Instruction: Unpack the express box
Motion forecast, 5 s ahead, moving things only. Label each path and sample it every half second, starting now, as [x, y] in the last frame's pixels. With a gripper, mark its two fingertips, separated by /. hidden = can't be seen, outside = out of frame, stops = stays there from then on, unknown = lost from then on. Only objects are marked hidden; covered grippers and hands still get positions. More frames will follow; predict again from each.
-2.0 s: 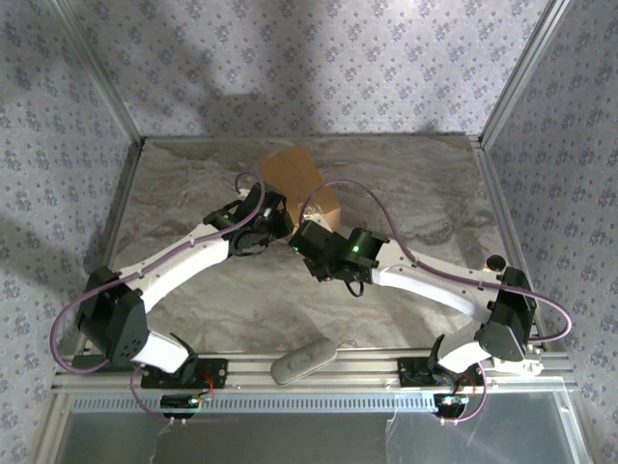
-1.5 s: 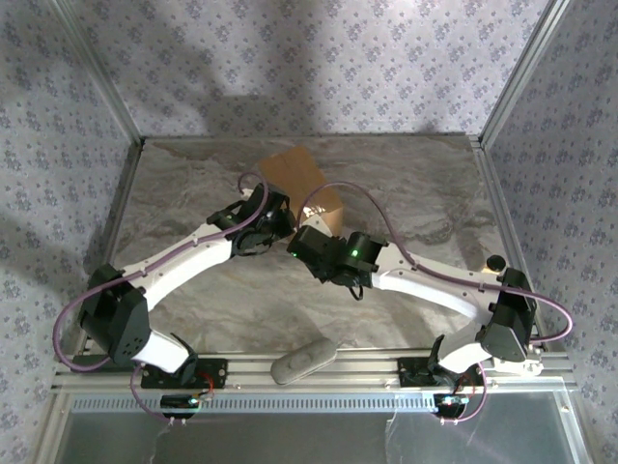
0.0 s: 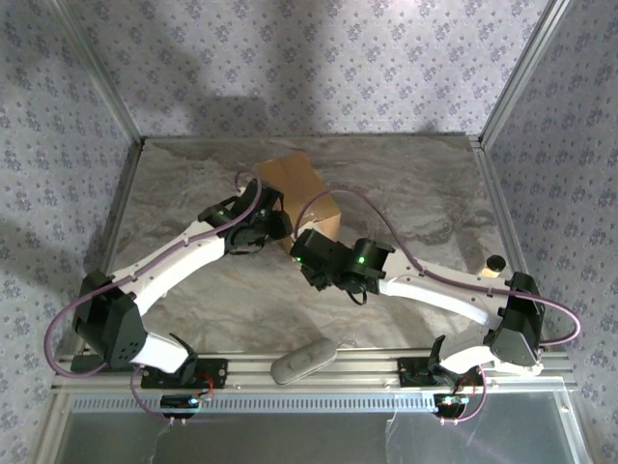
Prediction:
brown cardboard box: [298, 202] [288, 216] [277, 227] [269, 228] [260, 228] [257, 228] [257, 228] [258, 227] [267, 220] [283, 222] [290, 222]
yellow and black utility knife: hidden hidden [289, 268] hidden hidden [331, 218] [320, 188] [302, 183] [305, 190] [301, 212] [313, 214]
robot's left gripper: [273, 231]/[287, 226] [280, 195]/[295, 190] [277, 209]/[291, 205] [270, 211]/[283, 207] [266, 211]/[279, 207] [239, 215]/[255, 210] [226, 250]/[240, 243] [229, 250]/[242, 243] [232, 242]/[244, 235] [244, 232]/[255, 226] [241, 231]/[253, 225]
robot's right gripper: [311, 268]/[321, 261] [299, 280]/[308, 271] [301, 284]/[310, 275] [307, 284]/[316, 275] [327, 283]/[337, 275] [336, 257]/[347, 251] [320, 203]/[331, 200] [304, 193]/[314, 189] [308, 209]/[318, 204] [302, 236]/[312, 231] [315, 234]/[326, 230]

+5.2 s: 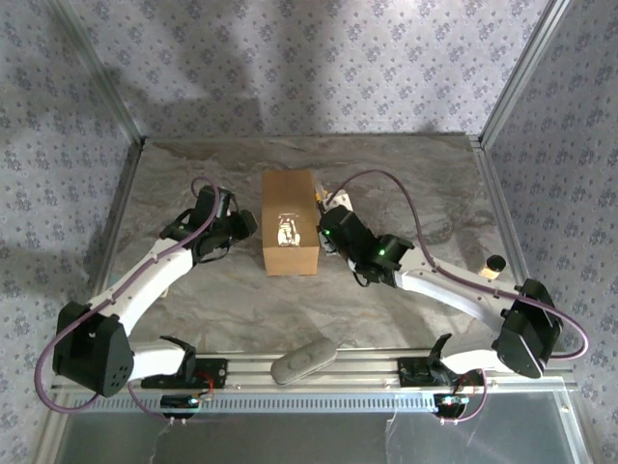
brown cardboard box: [290, 222] [290, 222] [295, 222] [297, 223] [298, 224] [299, 224] [299, 224] [302, 228] [301, 231] [301, 238] [302, 240]
yellow and black utility knife: [322, 210] [324, 212] [324, 218] [333, 215] [334, 194] [334, 174] [335, 154] [348, 168] [349, 190] [351, 207] [358, 198]
robot's left gripper: [239, 229]/[251, 223] [243, 230]/[255, 223] [246, 221]/[258, 214] [233, 222]/[246, 216] [219, 246]/[232, 240] [243, 266]/[256, 262] [256, 261]/[268, 256] [246, 251]/[258, 245] [239, 238]/[251, 232] [237, 235]/[249, 230] [226, 231]/[239, 226]
robot's right gripper: [324, 226]/[335, 223] [325, 227]/[336, 225] [319, 236]/[331, 235] [331, 232]/[343, 231] [347, 190]/[357, 189] [332, 163]/[342, 160] [334, 167]/[344, 164] [347, 185]/[357, 182] [347, 205]/[358, 203] [350, 225]/[361, 223] [358, 223]/[369, 222]

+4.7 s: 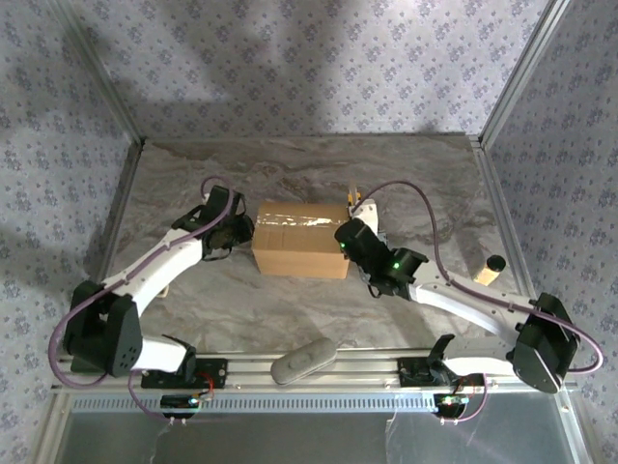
yellow and black utility knife: [352, 212] [362, 190] [367, 171] [352, 166] [345, 171] [345, 183] [348, 208] [352, 249] [350, 273] [347, 277] [345, 282]
robot's left gripper: [236, 234]/[248, 229] [219, 239]/[233, 234] [246, 270]/[259, 267] [256, 263]/[269, 259] [247, 246]/[259, 241] [240, 237]/[252, 231] [233, 242]/[246, 238] [236, 233]/[250, 229] [240, 229]/[254, 225] stops
robot's right gripper: [351, 228]/[362, 227] [365, 215]/[376, 215] [363, 184]/[374, 184] [348, 176]/[358, 175] [338, 194]/[347, 192] [332, 211]/[342, 209] [350, 221]/[361, 219] [358, 270]/[369, 266] [348, 294]/[359, 289] [349, 297]/[361, 292] [349, 300]/[360, 296]

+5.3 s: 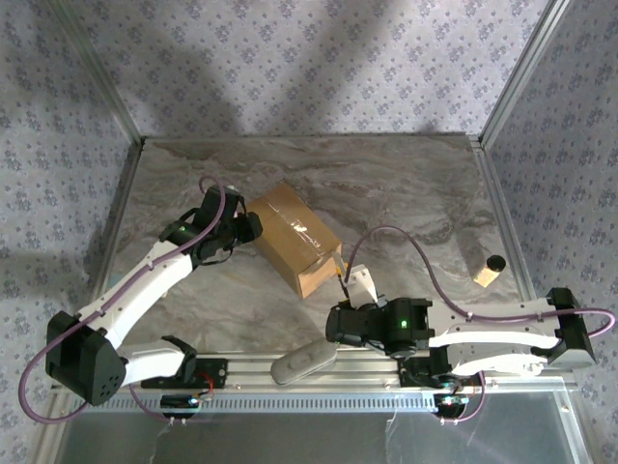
yellow and black utility knife: [344, 284] [343, 284] [341, 285] [341, 285] [339, 282] [337, 278] [334, 273] [335, 269] [335, 266] [337, 261] [337, 259]
robot's left gripper: [243, 229]/[256, 225] [243, 229]/[256, 225] [244, 231]/[257, 226] [231, 193]/[245, 188] [243, 196]/[257, 191] [247, 194]/[260, 190] [251, 195]/[263, 190] [244, 177]/[259, 172] [224, 194]/[238, 189] [237, 261]/[251, 258] [273, 266]/[286, 263]
robot's right gripper: [347, 300]/[359, 296] [346, 300]/[358, 296] [344, 301]/[355, 297] [343, 301]/[355, 296] [342, 299]/[353, 295] [339, 297]/[350, 293] [338, 292]/[349, 287] [340, 288]/[351, 284] [339, 287]/[351, 283] [341, 282]/[353, 279] [339, 281]/[350, 278]

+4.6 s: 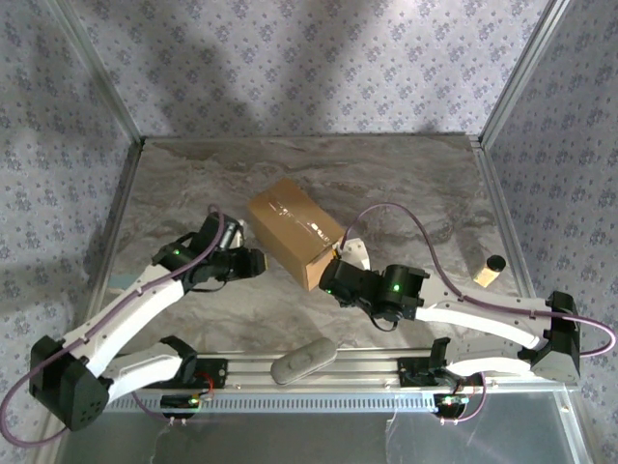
brown cardboard box: [296, 233] [298, 232] [304, 226] [312, 223] [315, 222] [312, 224] [312, 224] [305, 223] [295, 220] stops
yellow and black utility knife: [337, 260] [337, 259] [333, 259] [325, 265] [320, 270] [320, 271] [320, 271] [320, 269] [324, 263] [329, 248] [329, 221]
robot's left gripper: [248, 267]/[262, 264] [276, 266]/[289, 263] [283, 261]/[295, 257] [285, 257]/[297, 251] [284, 256]/[296, 251] [269, 227]/[283, 223] [283, 187]/[297, 184] [281, 180]/[294, 178] [266, 180]/[279, 177] [266, 167]/[283, 161] [280, 188]/[296, 180]
robot's right gripper: [341, 281]/[353, 278] [339, 281]/[350, 277] [339, 280]/[350, 276] [327, 285]/[338, 280] [325, 287]/[336, 281] [323, 289]/[334, 283] [323, 289]/[333, 283] [325, 285]/[335, 279] [333, 285]/[343, 279] [341, 274]/[352, 268] [329, 237]/[339, 232]

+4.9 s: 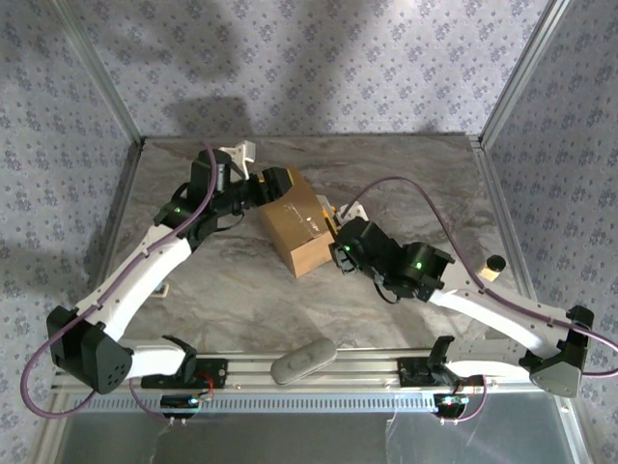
yellow and black utility knife: [330, 222] [322, 217] [314, 211] [311, 200] [308, 179] [308, 142] [318, 130] [322, 130] [323, 134] [326, 133] [329, 126]
robot's left gripper: [273, 185]/[291, 178] [302, 193]/[313, 188] [311, 192]/[316, 188] [315, 187]/[317, 186] [299, 161]/[301, 160] [289, 114]/[291, 113] [292, 108]/[293, 106] [299, 114]/[300, 112] [301, 120]/[302, 118] [304, 120]/[305, 118] [305, 116]/[306, 113]
robot's right gripper: [336, 244]/[347, 240] [317, 225]/[328, 220] [313, 225]/[323, 220] [313, 223]/[323, 218] [331, 197]/[351, 197] [333, 159]/[341, 165] [337, 139]/[339, 142] [334, 129]/[337, 132] [335, 126]/[338, 129] [336, 121]/[338, 124] [334, 121]/[335, 124]

